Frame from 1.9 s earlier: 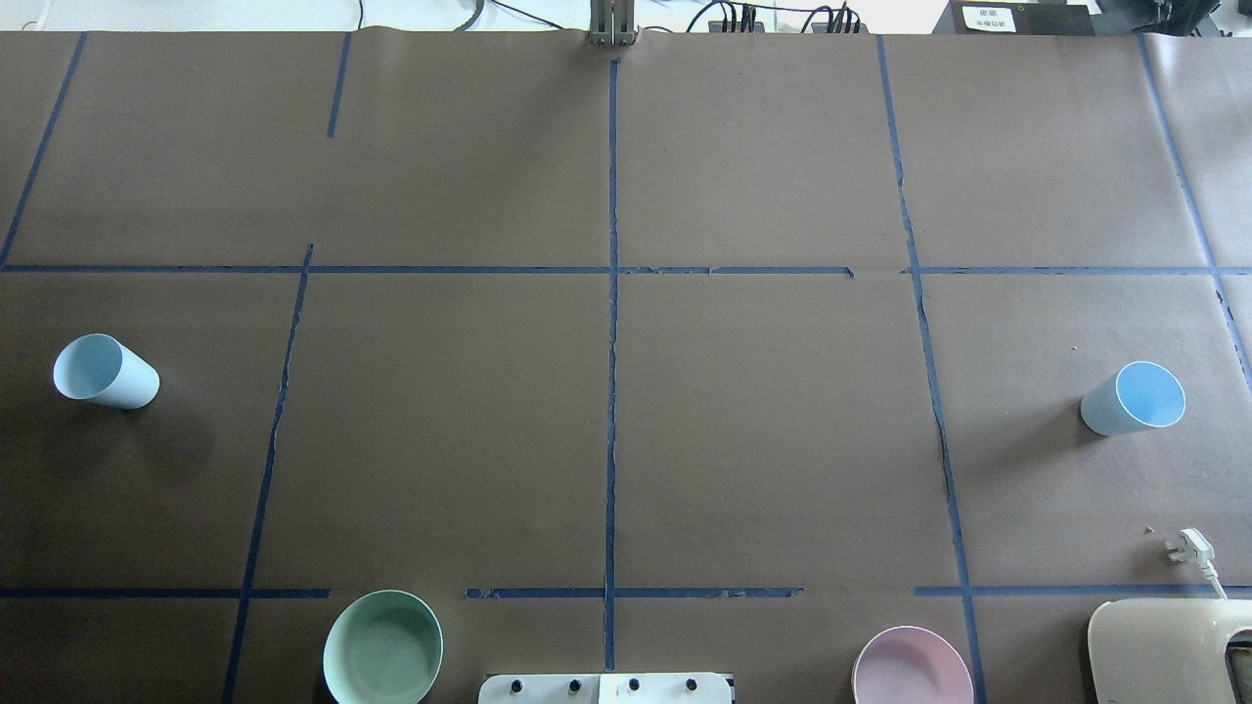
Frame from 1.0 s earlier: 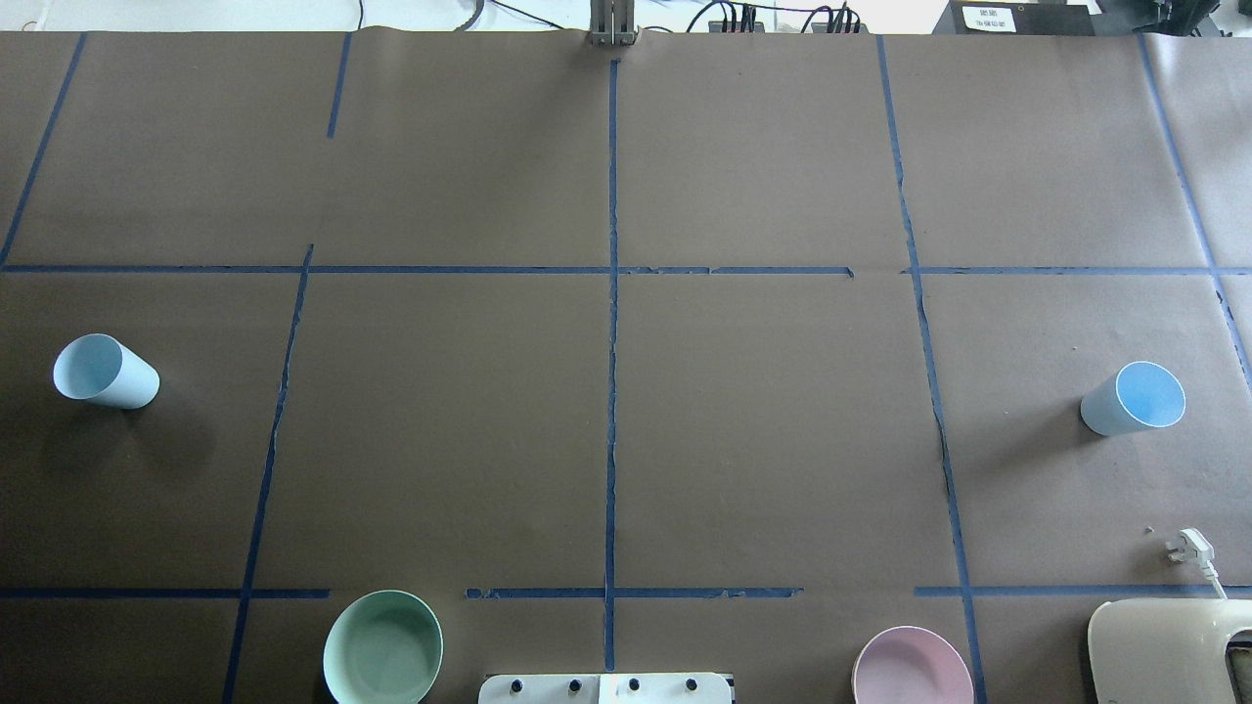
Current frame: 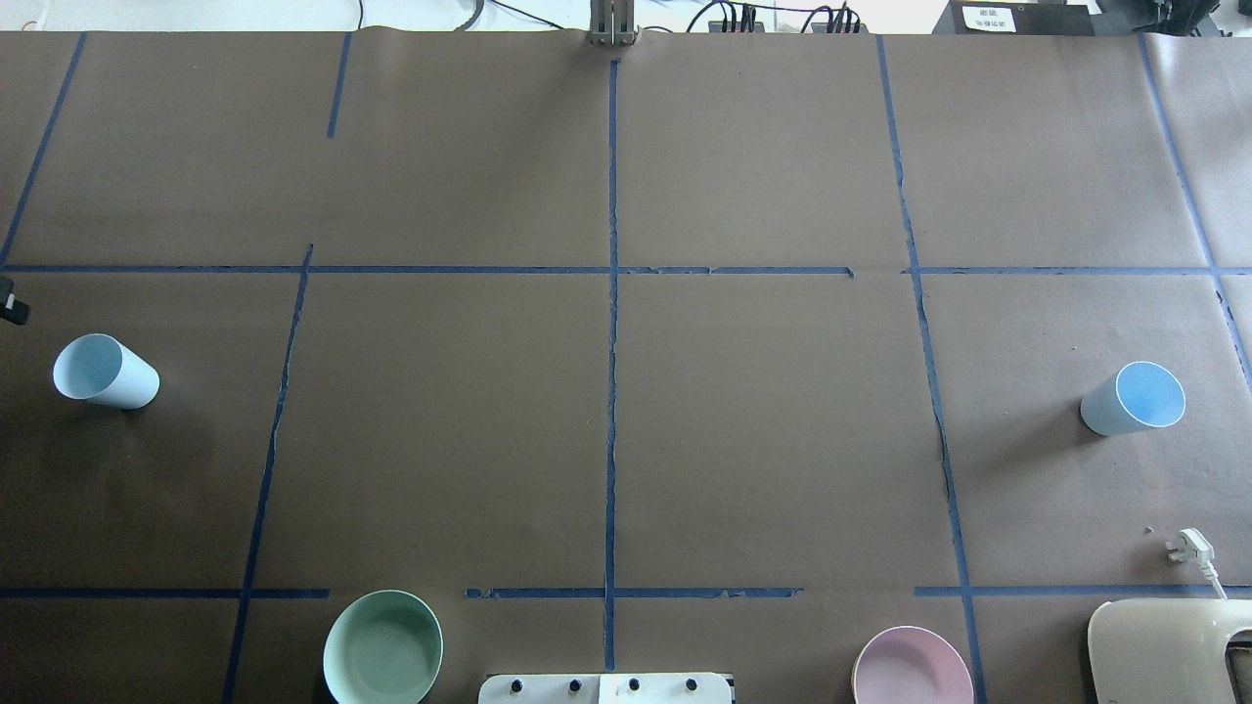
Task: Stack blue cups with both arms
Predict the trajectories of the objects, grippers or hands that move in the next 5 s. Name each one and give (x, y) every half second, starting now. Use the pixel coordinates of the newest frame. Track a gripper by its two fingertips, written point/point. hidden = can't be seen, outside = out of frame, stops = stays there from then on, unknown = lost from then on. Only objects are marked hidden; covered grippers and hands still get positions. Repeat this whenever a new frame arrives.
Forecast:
pale blue cup: (106, 372) (106, 372) (110, 369) (189, 326) (351, 317) (575, 368) (615, 382) stops
robot's left gripper: outside/(23, 317) (13, 366)/(86, 362) (29, 381)/(97, 379) (99, 363)/(108, 362) (324, 324)/(327, 323) (549, 376)/(552, 376) (593, 390)/(596, 390) (582, 393)/(585, 393) (572, 390)/(597, 387) (534, 363)/(610, 349) (514, 356)/(592, 341)
robot's right gripper: outside outside outside outside outside outside outside outside outside (1215, 301)/outside (1156, 351)/(1216, 349)

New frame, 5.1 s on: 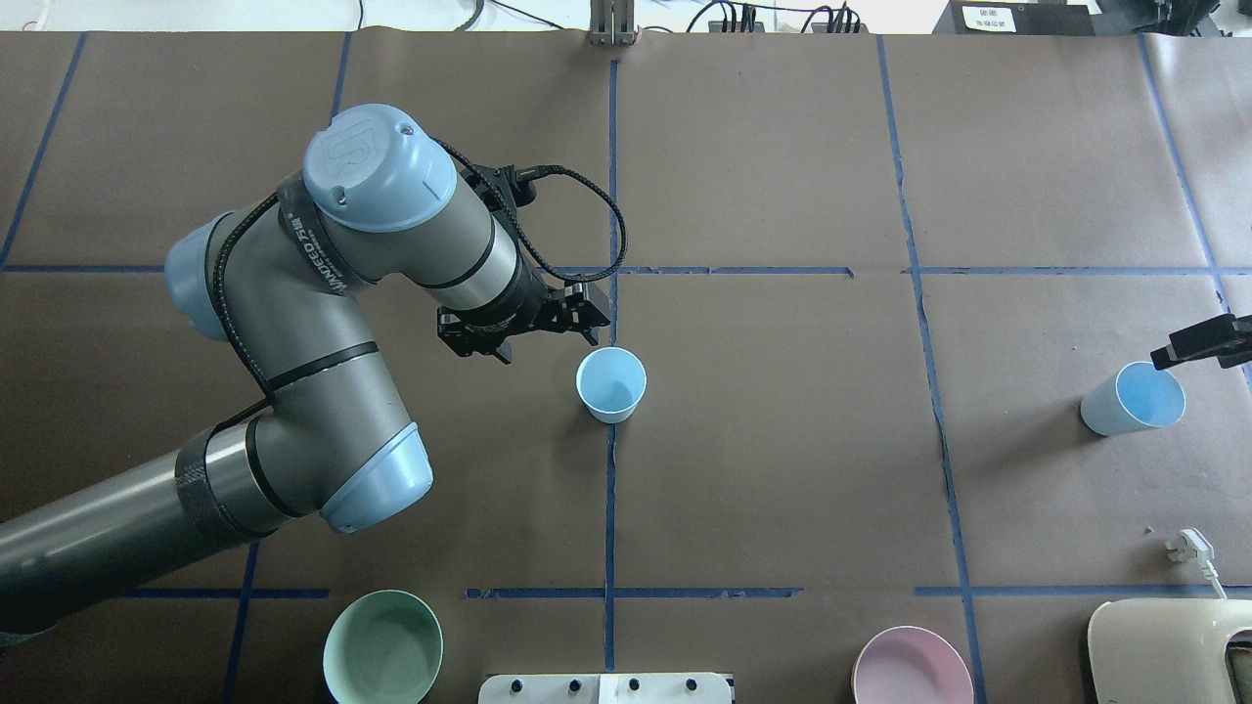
blue cup: (1133, 399) (1133, 399) (1133, 399) (1094, 369) (1017, 309) (829, 268) (662, 319) (617, 339) (605, 351) (611, 379) (612, 381)
robot's left gripper: (513, 356)/(592, 339) (514, 354)/(593, 337) (510, 344)/(589, 326) (480, 326)/(560, 306) (444, 293)/(524, 269) (392, 268)/(471, 242) (325, 247)/(404, 228) (317, 247)/(397, 227) (318, 247)/(398, 227) (319, 248)/(399, 228) (309, 250)/(388, 233)
robot's right gripper: (1152, 361)/(1212, 359) (1142, 388)/(1201, 385) (1134, 402)/(1189, 398) (1139, 399)/(1144, 399) (1042, 321)/(1044, 320) (852, 274)/(855, 274) (688, 325)/(691, 326) (644, 341)/(647, 341) (637, 354)/(640, 354) (637, 360)/(642, 360) (640, 336)/(711, 339)

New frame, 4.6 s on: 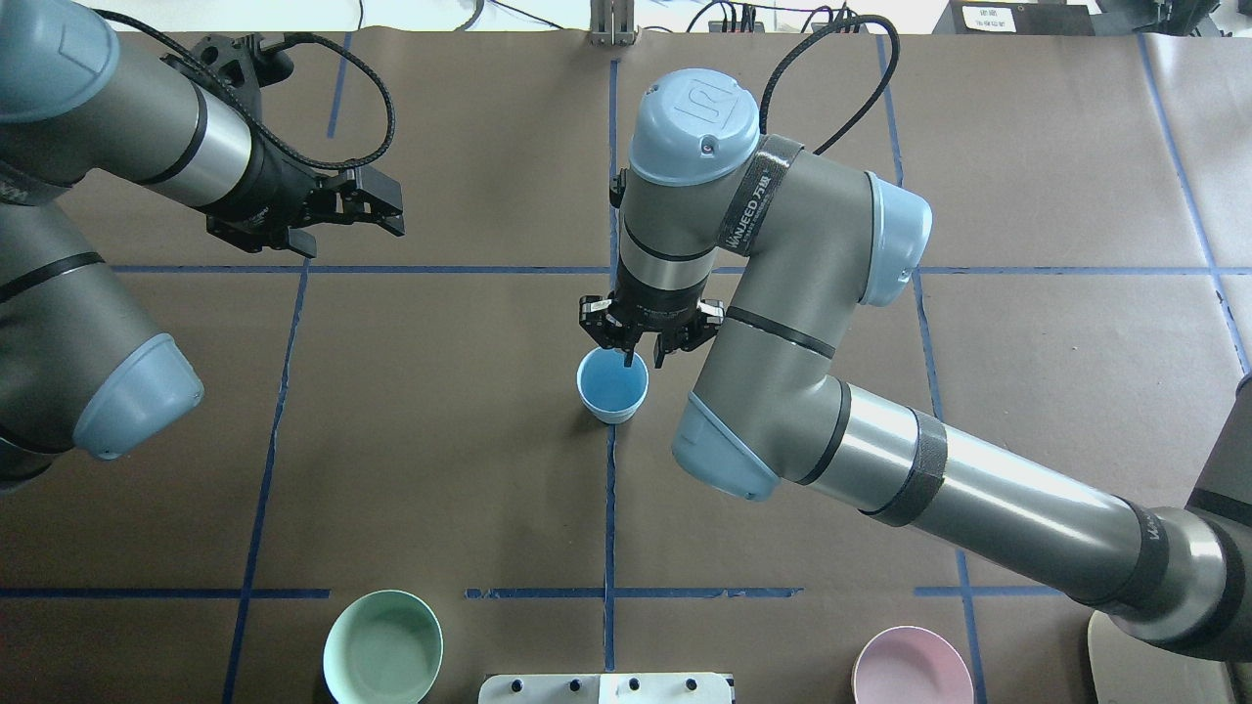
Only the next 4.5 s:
robot's left gripper: (320, 248)/(400, 228) (299, 250)/(379, 236) (148, 217)/(226, 224) outside/(4, 172) outside outside outside outside stops
robot's right gripper: (632, 360)/(650, 360) (663, 324)/(741, 328) (926, 259)/(1005, 250) (1127, 235)/(1199, 219) (1249, 223)/outside outside outside outside stops

